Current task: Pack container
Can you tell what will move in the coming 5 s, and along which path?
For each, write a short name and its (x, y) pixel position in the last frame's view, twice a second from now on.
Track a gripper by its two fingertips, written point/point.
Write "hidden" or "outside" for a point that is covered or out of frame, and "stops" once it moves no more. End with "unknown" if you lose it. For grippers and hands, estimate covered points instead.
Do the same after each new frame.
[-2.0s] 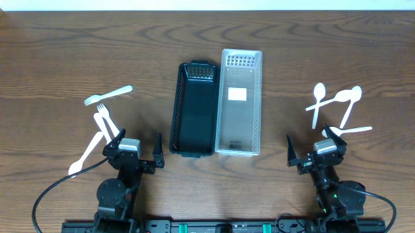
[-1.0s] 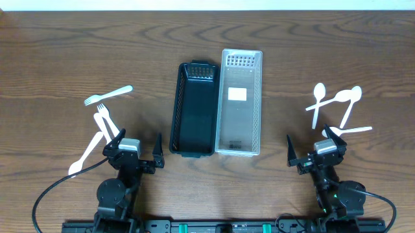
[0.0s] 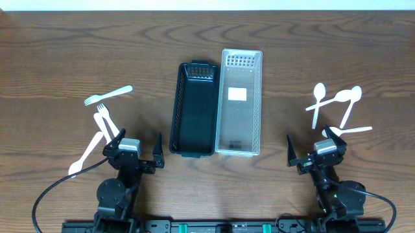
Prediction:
robot's left gripper: (125, 131)/(159, 136) (125, 132)/(158, 136) (110, 125)/(148, 127) (111, 119)/(149, 119) (114, 119)/(151, 120) (114, 120)/(151, 121) stops
robot's right gripper: (288, 136)/(323, 126) (290, 133)/(325, 124) (303, 109)/(340, 107) (314, 65)/(345, 75) (327, 82)/(350, 104) (339, 74)/(360, 100) (348, 61)/(371, 87) (334, 75)/(354, 97) (329, 78)/(348, 99) (321, 84)/(338, 105) (322, 92)/(331, 102)

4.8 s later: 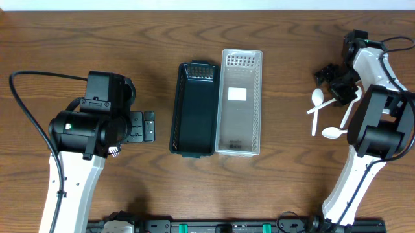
white plastic spoon: (329, 102) (326, 99) (326, 98) (310, 66) (259, 77) (235, 100) (231, 103) stops
white plastic spoon: (316, 111) (314, 112) (312, 112) (311, 111) hidden (311, 111) (311, 111) (311, 111) (311, 111) (311, 111) (299, 105)
robot's right gripper: (320, 87)/(336, 106) (324, 94)/(329, 101) (326, 98)/(327, 98) (319, 58)/(319, 59) (252, 70)/(252, 71) (233, 98)/(246, 99) (271, 52)/(298, 56) (311, 83)/(341, 88) (299, 104)/(327, 107) (303, 109)/(317, 111) (310, 110)/(311, 110)

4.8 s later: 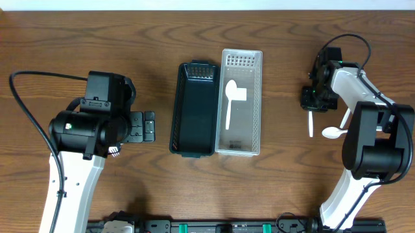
white plastic spoon: (310, 111) (283, 96) (256, 82) (241, 94) (243, 106) stops
white plastic spoon: (351, 106) (351, 106) (351, 106) (351, 106) (351, 106) (351, 106) (351, 106) (351, 106) (350, 106) (339, 97) (293, 60)
robot's right gripper: (308, 110)/(312, 110) (313, 104)/(314, 104) (265, 56)/(266, 56) (237, 97)/(243, 98) (267, 53)/(287, 57) (369, 71)/(391, 85) (351, 99)/(371, 109) (343, 105)/(359, 113) (349, 110)/(351, 110) (344, 104)/(345, 104) (279, 61)/(280, 61)

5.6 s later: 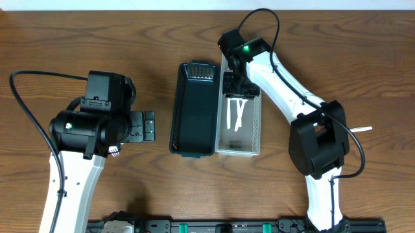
white plastic spoon: (345, 131) (345, 131) (345, 131) (345, 131) (345, 131) (345, 132) (342, 133) (313, 101) (260, 68) (234, 98) (230, 110)
robot's right gripper: (232, 97)/(244, 97) (299, 68)/(312, 75) (374, 87)/(384, 119) (357, 118)/(362, 142) (350, 122)/(355, 143) (346, 128)/(349, 141) (345, 135)/(346, 137) (323, 99)/(323, 100) (248, 69)/(249, 69) (229, 96)/(244, 98) (242, 80)/(261, 82)

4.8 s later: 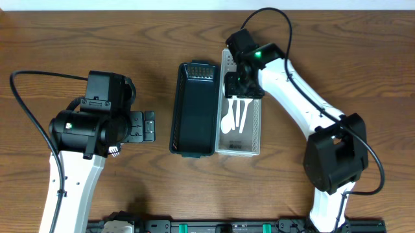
robot's left gripper: (113, 123)/(150, 124) (78, 137)/(115, 122) (62, 112)/(100, 96) (62, 73)/(103, 75) (71, 78)/(79, 42) (88, 97)/(84, 67) (92, 104)/(87, 76) (93, 106)/(89, 80) (94, 107)/(90, 82) (96, 109)/(92, 85) (95, 105)/(93, 88)
robot's right gripper: (230, 95)/(247, 95) (294, 61)/(315, 68) (337, 76)/(357, 86) (336, 77)/(358, 85) (336, 75)/(358, 83) (336, 75)/(358, 84) (336, 78)/(358, 87) (335, 80)/(358, 89) stops

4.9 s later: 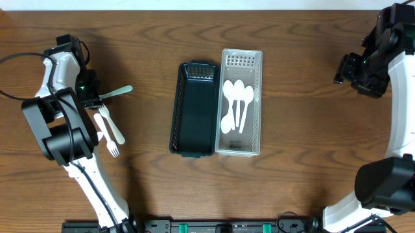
pale mint plastic fork: (108, 95) (109, 94) (109, 92) (128, 72) (158, 66) (180, 85) (188, 98) (197, 109) (204, 116) stops
robot's left gripper: (95, 106)/(92, 88) (95, 100)/(94, 93) (96, 95)/(96, 90) (90, 69)/(91, 63) (153, 41)/(160, 40) (193, 75)/(199, 78) (196, 86)/(202, 88) (192, 86)/(203, 88) (186, 87)/(200, 90) (83, 53)/(118, 46) (94, 93)/(118, 82)

